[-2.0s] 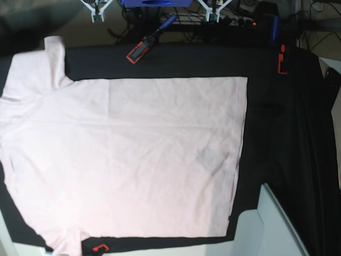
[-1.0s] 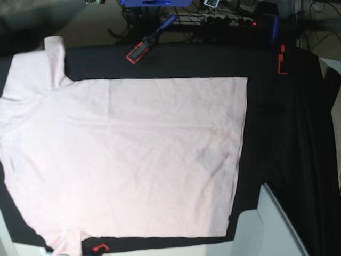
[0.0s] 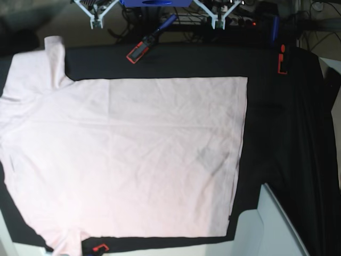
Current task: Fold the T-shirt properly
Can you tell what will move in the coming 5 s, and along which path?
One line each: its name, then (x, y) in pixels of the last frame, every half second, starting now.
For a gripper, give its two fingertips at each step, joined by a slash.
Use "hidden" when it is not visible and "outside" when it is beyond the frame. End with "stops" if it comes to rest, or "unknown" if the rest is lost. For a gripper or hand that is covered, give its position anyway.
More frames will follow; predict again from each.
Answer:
robot's left gripper: (209, 5)/(209, 5) (216, 10)/(216, 10) (217, 6)/(217, 6) (222, 22)/(222, 22) (245, 54)/(245, 54) (257, 66)/(257, 66) (258, 75)/(258, 75) (258, 74)/(258, 74) (258, 74)/(258, 74) (258, 72)/(256, 72) (260, 66)/(247, 70)
robot's right gripper: (105, 4)/(105, 4) (104, 2)/(104, 2) (103, 1)/(103, 1) (71, 18)/(71, 18) (47, 49)/(47, 49) (30, 72)/(19, 67) (19, 75)/(11, 64) (16, 73)/(10, 62) (21, 75)/(15, 64) (28, 71)/(28, 70) (28, 71)/(28, 70)

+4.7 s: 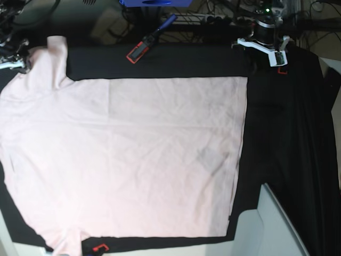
pale pink T-shirt: (114, 151) (114, 152) (114, 152) (114, 152) (114, 151) (114, 152) (115, 155) (116, 158) stops
robot's left gripper: (262, 66)/(247, 67) (257, 70)/(244, 74) (245, 80)/(233, 84) (239, 78)/(239, 78) (235, 73)/(235, 73) (240, 91)/(240, 91) (249, 111)/(248, 111) (243, 109)/(243, 109) (242, 58)/(229, 63) (237, 65)/(225, 73) (225, 72)/(218, 76)
robot's right gripper: (28, 71)/(28, 70) (28, 71)/(28, 70) (28, 70)/(28, 70) (28, 70)/(28, 70) (27, 71)/(27, 70) (15, 89)/(15, 89) outside (2, 120)/(1, 119) (3, 114)/(2, 113) stops

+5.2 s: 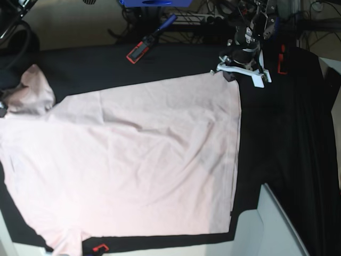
pale pink T-shirt: (117, 159) (116, 161) (114, 166) (112, 174) (112, 177) (112, 177) (112, 178) (112, 180) stops
robot's left gripper: (222, 73)/(220, 73) (221, 85)/(220, 86) (239, 108)/(238, 108) (249, 135)/(248, 136) (232, 135)/(231, 136) (233, 141)/(233, 141) (239, 143)/(238, 144) (239, 141)/(238, 142) (239, 152)/(238, 153) (238, 156)/(237, 156) (242, 144)/(233, 149)
robot's right gripper: (4, 114)/(4, 113) (5, 110)/(5, 110) (7, 122)/(6, 122) (11, 135)/(11, 134) (16, 151)/(15, 151) (25, 164)/(24, 164) (20, 169)/(20, 168) (17, 167)/(16, 167) (19, 177)/(18, 177) (24, 181)/(17, 178) (30, 156)/(17, 151)

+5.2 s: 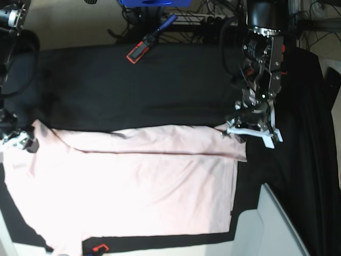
robot's left gripper: (242, 132)/(233, 137) (239, 119)/(229, 121) (241, 112)/(230, 114) (244, 112)/(233, 114) (244, 112)/(233, 114) (244, 112)/(233, 114) (243, 109)/(233, 111) (243, 107)/(232, 109) (243, 106)/(233, 107) (243, 106)/(233, 108) (245, 102)/(235, 104)
robot's right gripper: (37, 150)/(25, 145) (41, 138)/(33, 128) (40, 131)/(32, 121) (39, 131)/(34, 124) (38, 127)/(38, 126) (36, 163)/(36, 162) (55, 191)/(55, 190) (73, 207)/(73, 207) (76, 211)/(74, 211) (53, 188)/(44, 177) (49, 179)/(40, 167)

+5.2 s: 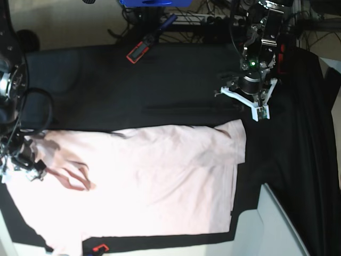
robot's left gripper: (245, 102)/(235, 104) (245, 102)/(235, 104) (247, 103)/(237, 104) (247, 103)/(237, 104) (249, 100)/(239, 102) (249, 102)/(239, 103) (249, 102)/(239, 103) (250, 105)/(239, 107) (248, 106)/(238, 108) (232, 125)/(221, 126) (214, 111)/(205, 114)
robot's right gripper: (44, 176)/(35, 164) (43, 176)/(34, 164) (50, 183)/(42, 171) (55, 180)/(46, 167) (53, 185)/(52, 185) (57, 184)/(55, 169) (59, 193)/(58, 179) (71, 192)/(68, 180) (64, 183)/(64, 183) (31, 168)/(30, 168) (5, 140)/(1, 130)

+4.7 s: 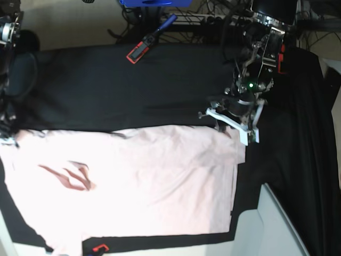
pale pink T-shirt: (114, 182) (114, 182) (114, 182) (114, 182) (114, 182) (114, 182) (114, 182) (113, 169) (113, 156) (112, 142) (113, 133)
robot's left gripper: (225, 121)/(214, 123) (209, 105)/(200, 109) (235, 106)/(228, 112) (235, 115)/(228, 121) (235, 121)/(228, 127) (233, 121)/(226, 127) (231, 121)/(227, 124) (230, 119)/(230, 119) (232, 98)/(231, 99) (235, 79)/(234, 79) (235, 65)/(234, 65)
robot's right gripper: (15, 146)/(12, 142) (0, 138)/outside (16, 132)/(14, 121) (15, 141)/(13, 130) (16, 140)/(13, 130) (24, 145)/(22, 134) (25, 137)/(25, 137) (12, 127)/(11, 127) (6, 111)/(6, 111) (9, 85)/(9, 85) (8, 76)/(7, 75)

